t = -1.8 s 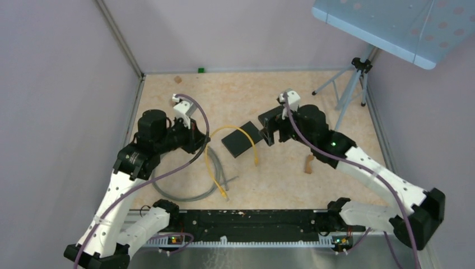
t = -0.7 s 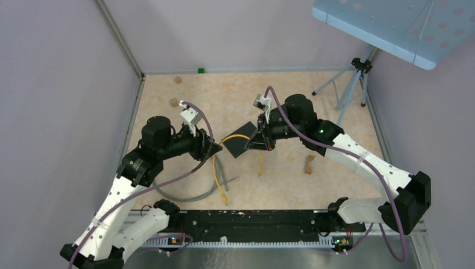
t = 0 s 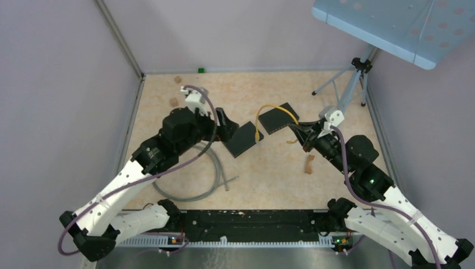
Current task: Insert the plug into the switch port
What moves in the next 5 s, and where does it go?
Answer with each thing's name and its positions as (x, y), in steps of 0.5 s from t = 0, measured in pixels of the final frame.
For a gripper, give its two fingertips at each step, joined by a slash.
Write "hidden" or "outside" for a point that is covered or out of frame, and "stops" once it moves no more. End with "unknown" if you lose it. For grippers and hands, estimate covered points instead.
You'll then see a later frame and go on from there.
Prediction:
yellow network cable: (275, 122) (285, 120) (269, 122) (268, 124) (270, 132) (269, 148) (263, 154) (260, 155) (263, 155) stops
robot's left gripper: (216, 122)/(237, 125) (226, 151)/(242, 151) (194, 142)/(205, 135) (220, 145)/(230, 134) (244, 149)/(251, 133) (242, 150)/(246, 137) (246, 145)/(246, 144) (240, 144)/(240, 144) (239, 137)/(239, 137) (251, 146)/(251, 146) (247, 139)/(247, 139)
robot's right gripper: (290, 123)/(291, 122) (303, 121)/(304, 120) (281, 120)/(282, 119) (271, 123)/(271, 122) (273, 131)/(273, 130) (277, 151)/(278, 150) (275, 163)/(275, 162) (276, 174)/(279, 159) (280, 175)/(282, 159) (277, 137)/(280, 130) (254, 149)/(258, 138)

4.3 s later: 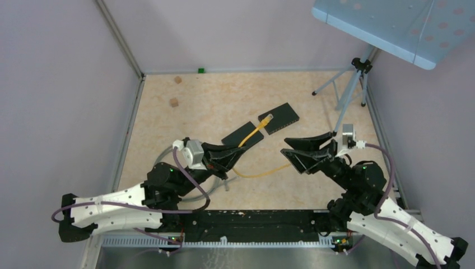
yellow network cable: (264, 155) (265, 155) (267, 155) (268, 155) (275, 166) (283, 176) (285, 178) (285, 180) (282, 179) (275, 170) (274, 154)
robot's left gripper: (247, 144)/(247, 144) (249, 141)/(249, 141) (247, 138)/(247, 138) (249, 142)/(249, 142) (239, 146)/(246, 167) (245, 166)/(244, 192) (264, 183)/(258, 205) (268, 197)/(261, 210) (266, 202)/(264, 205) (267, 170)/(267, 173) (270, 138)/(274, 150)
robot's right gripper: (281, 148)/(284, 138) (265, 146)/(267, 137) (251, 137)/(256, 128) (250, 130)/(250, 129) (257, 150)/(257, 149) (254, 178)/(254, 177) (255, 188)/(255, 186) (253, 194)/(253, 193) (254, 196)/(253, 192) (250, 179)/(251, 168) (257, 152)/(258, 149)

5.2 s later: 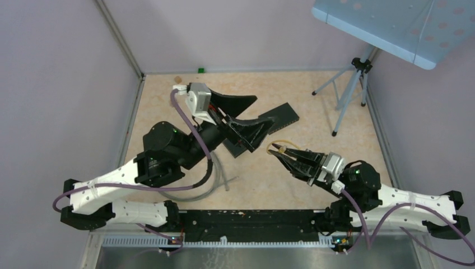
yellow network cable: (284, 152) (287, 154) (288, 155) (289, 156) (287, 160) (284, 167) (282, 168) (264, 170) (252, 183) (259, 182) (270, 175)
robot's left gripper: (256, 97)/(276, 116) (246, 98)/(267, 105) (242, 98)/(264, 103) (235, 107)/(259, 109) (230, 110)/(253, 108) (234, 119)/(255, 121) (229, 118)/(249, 121) (234, 111)/(254, 127) (261, 125)/(272, 154) (248, 130)/(257, 162) (257, 155)/(253, 196)
robot's right gripper: (269, 147)/(270, 145) (273, 148)/(274, 146) (270, 150)/(271, 148) (268, 152)/(269, 150) (267, 161)/(268, 159) (275, 182)/(275, 179) (280, 175)/(280, 172) (258, 174)/(258, 172) (246, 184)/(245, 181) (247, 185)/(247, 183) (254, 186)/(253, 183)

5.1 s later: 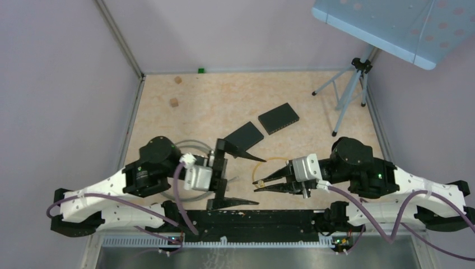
yellow network cable: (272, 174) (276, 177) (276, 178) (275, 179) (273, 181) (255, 174) (265, 169) (266, 170) (266, 172) (268, 172) (273, 173)
robot's left gripper: (265, 162)/(258, 201) (268, 182)/(258, 207) (270, 192)/(263, 207) (268, 197)/(265, 202) (267, 195)/(267, 195) (265, 145)/(265, 145) (256, 128)/(256, 128) (257, 130)/(257, 130) (257, 131)/(257, 131) (255, 130)/(262, 134) (224, 119)/(240, 129)
robot's right gripper: (253, 187)/(253, 184) (255, 195)/(254, 193) (256, 199)/(255, 197) (256, 200)/(256, 198) (262, 205)/(256, 184) (274, 165)/(282, 145) (257, 150)/(267, 135) (255, 142)/(263, 131) (255, 140)/(260, 133) (258, 137)/(259, 136) (266, 139)/(267, 138)

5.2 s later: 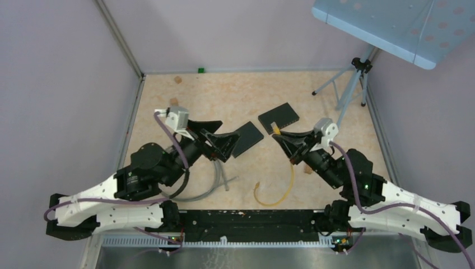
yellow network cable: (277, 173) (275, 170) (274, 167) (274, 163) (288, 145) (292, 137) (290, 138) (286, 143) (282, 147) (278, 158) (275, 169)
black network switch: (243, 139) (243, 139) (243, 139) (243, 139) (243, 139) (243, 139) (242, 140) (236, 143) (231, 147) stops
black network switch: (278, 118) (278, 118) (278, 118) (278, 118) (278, 118) (278, 118) (277, 119) (271, 125) (264, 131) stops
robot's left gripper: (223, 122)/(242, 131) (233, 119)/(252, 124) (251, 99)/(265, 107) (255, 103)/(266, 110) (262, 106)/(272, 114) (263, 108)/(273, 116) (263, 111)/(271, 116) (254, 123)/(262, 128) (245, 117)/(257, 123) (239, 110)/(246, 135) (264, 142)/(264, 166)
robot's right gripper: (274, 133)/(275, 132) (286, 146)/(287, 146) (285, 152)/(286, 152) (287, 138)/(288, 137) (296, 113)/(297, 113) (302, 107)/(303, 107) (297, 113)/(298, 113) (282, 118)/(283, 118) (287, 117)/(288, 117) (277, 114)/(278, 113) (263, 153)/(263, 151)

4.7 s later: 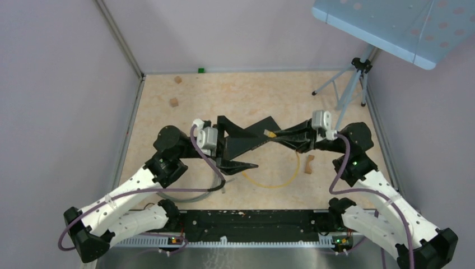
yellow network cable: (276, 165) (274, 173) (278, 183) (276, 184) (276, 184) (275, 186) (274, 186) (273, 185) (270, 184) (267, 184) (264, 179)
robot's left gripper: (258, 135)/(257, 163) (265, 145)/(265, 166) (266, 154)/(265, 166) (266, 159)/(266, 159) (263, 158)/(263, 158) (263, 157)/(263, 157) (263, 157)/(263, 157) (253, 130)/(262, 155) (240, 118)/(255, 129) (248, 112)/(260, 120) (249, 118)/(257, 122)
robot's right gripper: (269, 135)/(269, 134) (262, 155)/(262, 154) (262, 159)/(261, 157) (262, 161)/(261, 158) (265, 166)/(264, 154) (265, 164)/(265, 153) (263, 160)/(262, 155) (264, 148)/(264, 147) (275, 153)/(276, 153) (275, 149)/(275, 149) (273, 154)/(274, 153)

